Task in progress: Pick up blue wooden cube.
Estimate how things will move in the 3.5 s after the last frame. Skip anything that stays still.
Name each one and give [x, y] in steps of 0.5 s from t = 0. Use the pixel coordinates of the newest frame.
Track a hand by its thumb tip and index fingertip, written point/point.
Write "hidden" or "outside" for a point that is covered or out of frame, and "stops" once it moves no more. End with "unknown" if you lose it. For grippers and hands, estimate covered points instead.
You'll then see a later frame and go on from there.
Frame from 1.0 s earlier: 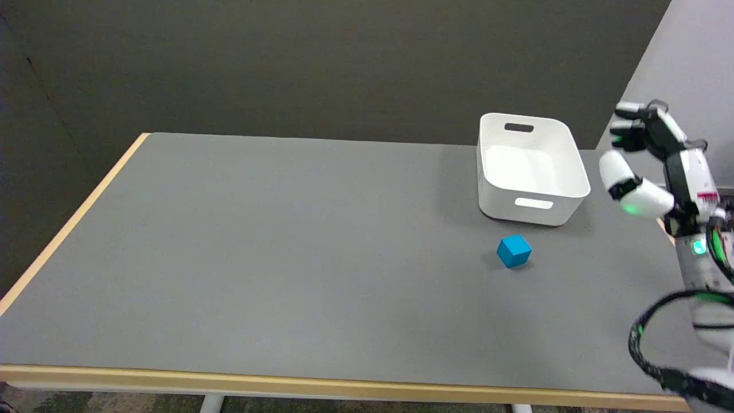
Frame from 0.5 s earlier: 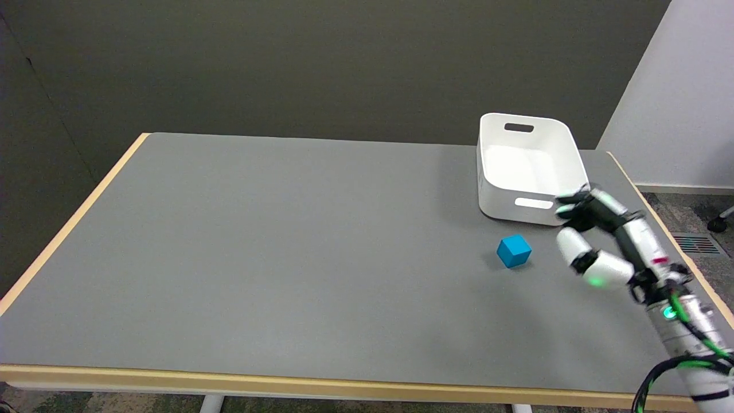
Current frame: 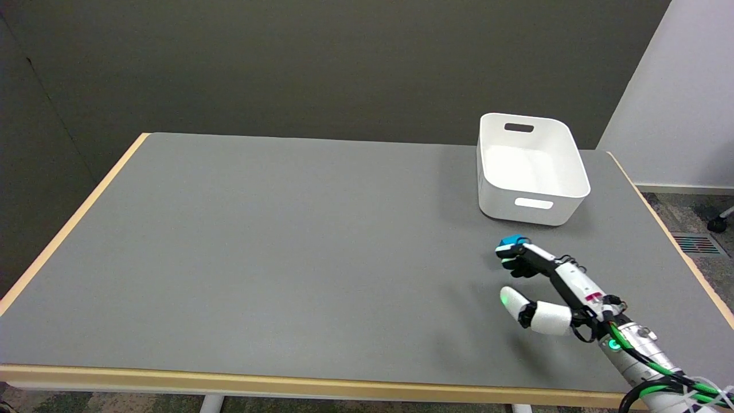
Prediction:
five-fingered robot hand: [505, 290]/[497, 251] [503, 272]/[498, 234] [508, 256]/[505, 218] [507, 254]/[506, 217] [504, 259]/[502, 224] [499, 264]/[498, 231] [498, 262]/[502, 231] [499, 255]/[510, 225]

